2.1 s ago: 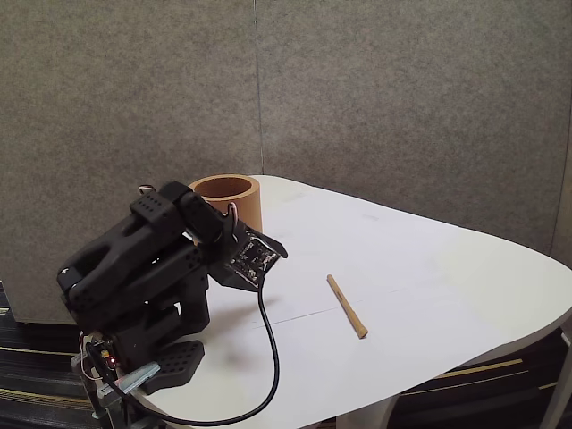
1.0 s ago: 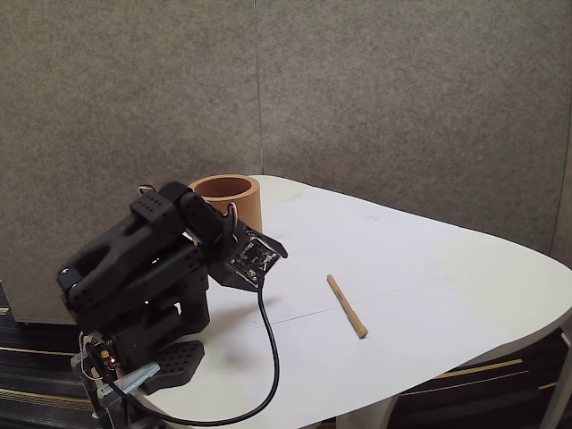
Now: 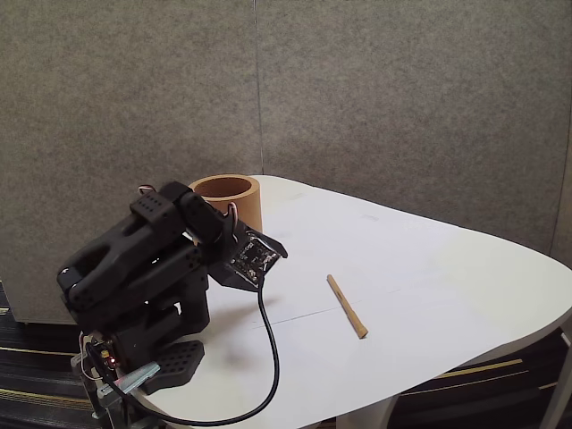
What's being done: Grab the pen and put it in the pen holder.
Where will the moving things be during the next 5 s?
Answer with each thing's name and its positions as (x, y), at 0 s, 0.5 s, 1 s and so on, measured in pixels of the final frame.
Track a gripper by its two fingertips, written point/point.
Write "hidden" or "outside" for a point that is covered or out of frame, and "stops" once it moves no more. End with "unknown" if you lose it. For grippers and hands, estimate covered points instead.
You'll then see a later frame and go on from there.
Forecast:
black robot gripper: (258, 291)/(286, 256) (258, 291)/(286, 256) (258, 291)/(286, 256) (258, 291)/(286, 256) (258, 291)/(286, 256) (258, 291)/(286, 256) (258, 291)/(286, 256) (258, 291)/(285, 256) (258, 291)/(285, 256) (264, 266)/(293, 231) (272, 234)/(303, 198)

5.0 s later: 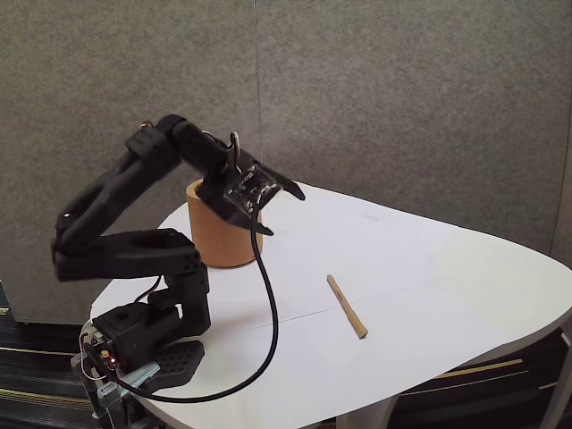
black robot gripper: (272, 234)/(303, 198) (315, 245)/(356, 222) (318, 279)/(361, 268) (321, 297)/(363, 291) (324, 302)/(366, 297) (324, 306)/(364, 301) (322, 308)/(362, 301) (321, 309)/(361, 301) (320, 309)/(360, 301) (319, 310)/(359, 301) (317, 313)/(344, 307)

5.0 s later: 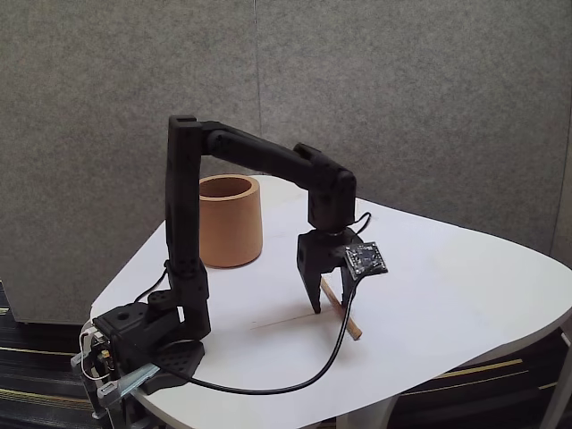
wooden pen: (340, 307) (340, 308) (340, 308) (338, 309) (332, 309) (330, 307) (328, 287) (333, 217) (302, 154) (268, 139) (234, 123)
black robot gripper: (317, 313)/(344, 307) (332, 309)/(357, 305) (328, 311)/(353, 306) (326, 311)/(348, 307) (326, 312)/(336, 307) (325, 310)/(335, 306) (323, 289)/(332, 285) (330, 222)/(337, 215) (302, 158)/(304, 150) (265, 142)/(271, 135) (229, 126)/(237, 120)

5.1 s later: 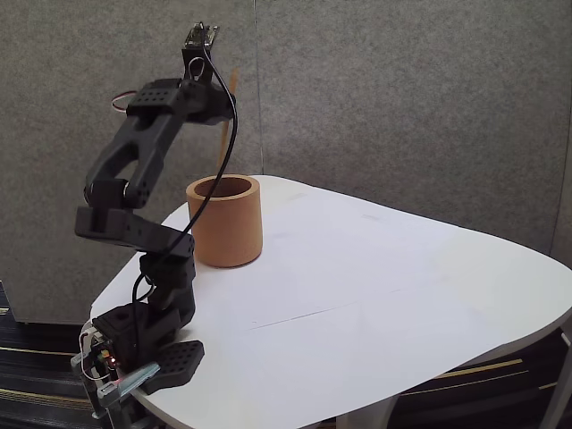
wooden pen: (227, 120) (225, 136) (223, 153) (223, 172) (223, 177) (221, 184) (225, 198) (228, 205) stops
black robot gripper: (222, 122)/(231, 117) (219, 139)/(229, 134) (217, 156)/(227, 152) (217, 175)/(227, 171) (217, 181)/(227, 176) (214, 186)/(221, 181) (214, 186)/(206, 180) (215, 179)/(194, 173) (217, 161)/(188, 156) (244, 193)/(232, 180) (271, 225)/(277, 204)

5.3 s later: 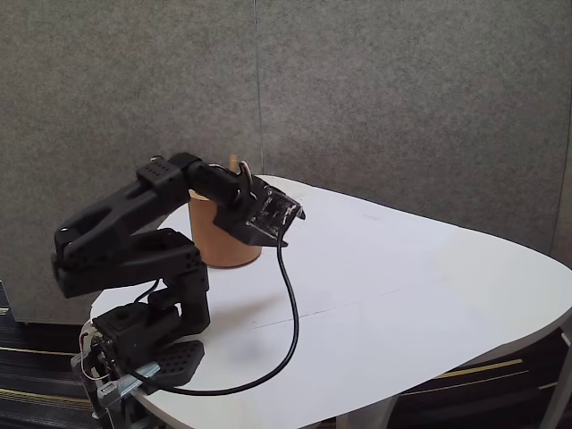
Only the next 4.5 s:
black robot gripper: (287, 245)/(304, 218) (268, 273)/(289, 249) (259, 293)/(281, 270) (259, 299)/(280, 277) stops

